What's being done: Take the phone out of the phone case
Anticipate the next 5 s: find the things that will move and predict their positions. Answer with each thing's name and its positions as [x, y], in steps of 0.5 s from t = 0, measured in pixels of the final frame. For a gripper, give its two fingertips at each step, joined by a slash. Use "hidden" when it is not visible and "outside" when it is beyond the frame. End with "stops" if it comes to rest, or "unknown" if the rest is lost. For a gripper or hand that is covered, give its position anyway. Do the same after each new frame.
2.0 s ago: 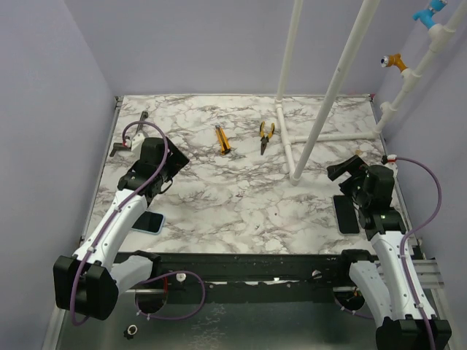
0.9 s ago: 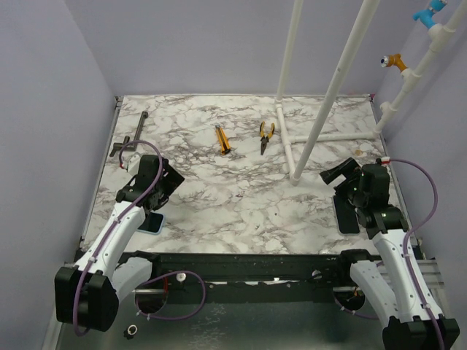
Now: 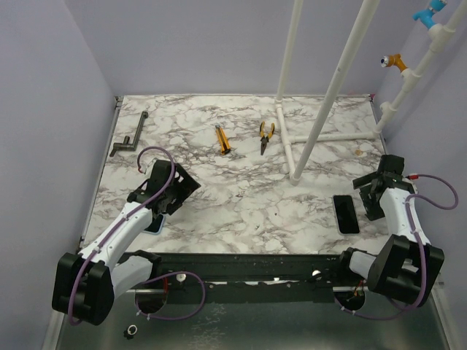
black phone in a clear case: [346, 214] [346, 214] [343, 213] [334, 212] [327, 212] [320, 212] [315, 212] [313, 211] [312, 212] [306, 218] [301, 224]
robot's left gripper: [182, 202]/[199, 185] [190, 204]/[206, 188] [192, 203]/[208, 187] [200, 207]/[217, 192] [216, 211]/[235, 201] [242, 208]/[264, 204] [261, 205]/[281, 205] [266, 205]/[285, 205] [270, 218]/[275, 220] [288, 227]/[288, 227] [285, 225]/[285, 225]
robot's right gripper: [358, 190]/[368, 214] [352, 195]/[361, 218] [345, 191]/[353, 213] [337, 194]/[346, 216] [335, 193]/[344, 210] [319, 202]/[328, 217] [319, 202]/[327, 217] [320, 201]/[328, 215] [328, 191]/[331, 196] [326, 192]/[328, 196] [313, 203]/[316, 207]

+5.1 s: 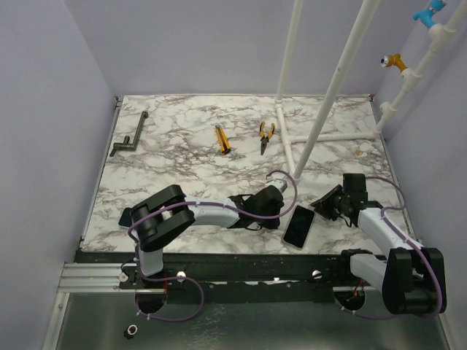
robot's left gripper: [279, 223]/[279, 223] [272, 242]/[272, 242] [287, 258]/[287, 258] [289, 256]/[289, 256] [286, 247]/[286, 247] [288, 244]/[288, 244] [290, 234]/[290, 234] [287, 219]/[287, 219] [265, 209]/[265, 209] [277, 240]/[277, 240] [281, 241]/[281, 241]
robot's right gripper: [313, 204]/[316, 209] [312, 204]/[315, 208] [311, 200]/[314, 204] [308, 203]/[312, 207] [307, 203]/[311, 207] [307, 201]/[311, 206] [307, 202]/[311, 206] [306, 203]/[309, 208] [305, 203]/[310, 209] [303, 201]/[308, 208] [301, 200]/[306, 207]

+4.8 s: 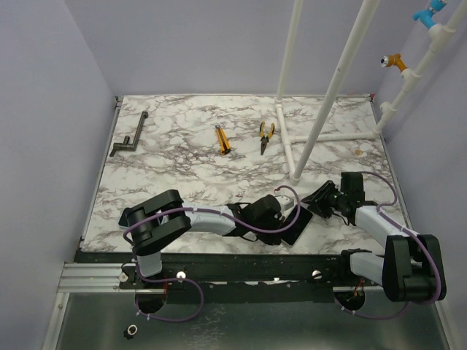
black phone in a clear case: [294, 225] [293, 220] [287, 211] [278, 203] [278, 203] [270, 204] stops
robot's left gripper: [280, 241]/[280, 241] [276, 233]/[276, 233] [266, 216]/[266, 216] [260, 187]/[260, 187] [246, 203]/[246, 203] [255, 206]/[255, 206] [244, 205]/[244, 205] [224, 200]/[239, 197] [220, 201]/[238, 198] stops
robot's right gripper: [303, 201]/[308, 207] [301, 198]/[306, 205] [301, 197]/[306, 204] [295, 206]/[300, 214] [296, 198]/[302, 204] [282, 208]/[288, 212] [275, 208]/[289, 214] [270, 204]/[295, 206] [263, 201]/[287, 202] [255, 205]/[279, 205] [256, 204]/[280, 204]

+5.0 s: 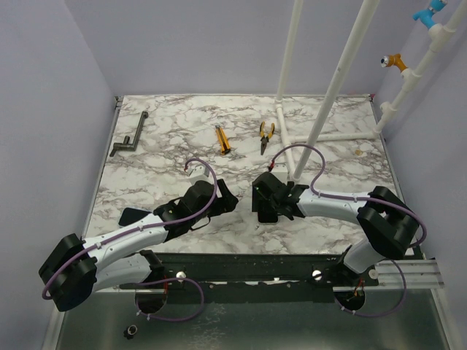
black phone in a clear case: [267, 203] [267, 203] [267, 203] [267, 204] [267, 205] [266, 206] [266, 208] [266, 208] [266, 209] [263, 207] [257, 202]
robot's left gripper: [219, 203]/[237, 199] [219, 203]/[237, 200] [219, 204]/[237, 200] [218, 204]/[236, 200] [218, 204]/[236, 200] [224, 188]/[243, 184] [242, 193]/[258, 191] [252, 194]/[262, 193] [259, 193]/[265, 192] [263, 193]/[264, 193] [259, 190]/[261, 190]

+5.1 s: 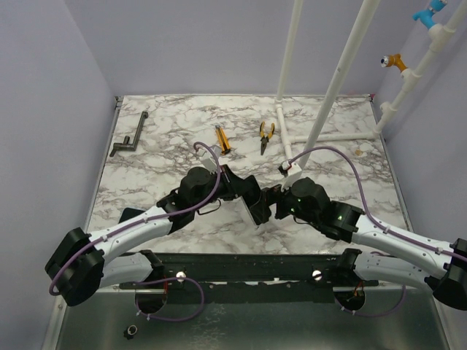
black phone in a clear case: [255, 201] [242, 184] [237, 173] [240, 178] [243, 183] [247, 186] [250, 188] [250, 182] [238, 159] stops
robot's left gripper: [250, 183]/[251, 183] [223, 159]/[224, 159] [223, 156]/[223, 156] [225, 160]/[225, 160] [230, 165]/[230, 165] [240, 173]/[240, 173] [242, 174]/[242, 174] [236, 165]/[237, 165] [224, 147]/[224, 147] stops
robot's right gripper: [251, 207]/[272, 198] [250, 191]/[265, 189] [244, 186]/[248, 185] [248, 185]/[248, 185] [255, 192]/[255, 192] [261, 196]/[261, 195] [261, 195]/[261, 195] [263, 190]/[265, 182] [262, 194]/[264, 187] [256, 186]/[258, 178] [251, 184]/[253, 178]

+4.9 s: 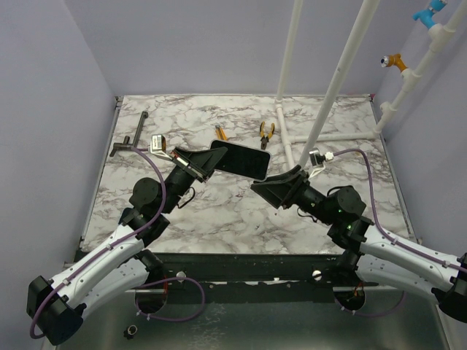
black phone in a clear case: [240, 160] [239, 160] [239, 160] [241, 158] [247, 157] [249, 158] [251, 158] [252, 157] [252, 161] [252, 166] [246, 166]
robot's left gripper: [225, 148]/[225, 147] [225, 148]/[225, 147] [225, 148]/[225, 147] [228, 149]/[228, 148] [234, 147]/[234, 146] [238, 147]/[237, 146] [241, 146]/[240, 145] [241, 145]/[241, 144] [243, 146]/[242, 145] [244, 151]/[244, 150] [230, 150]/[230, 149]
robot's right gripper: [252, 184]/[254, 180] [249, 181]/[250, 177] [249, 179]/[249, 179] [250, 181]/[250, 180] [254, 178]/[255, 177] [257, 178]/[257, 177] [258, 178]/[259, 176] [259, 177]/[260, 174] [260, 178]/[261, 176] [260, 189]/[264, 177] [278, 202]/[287, 178]

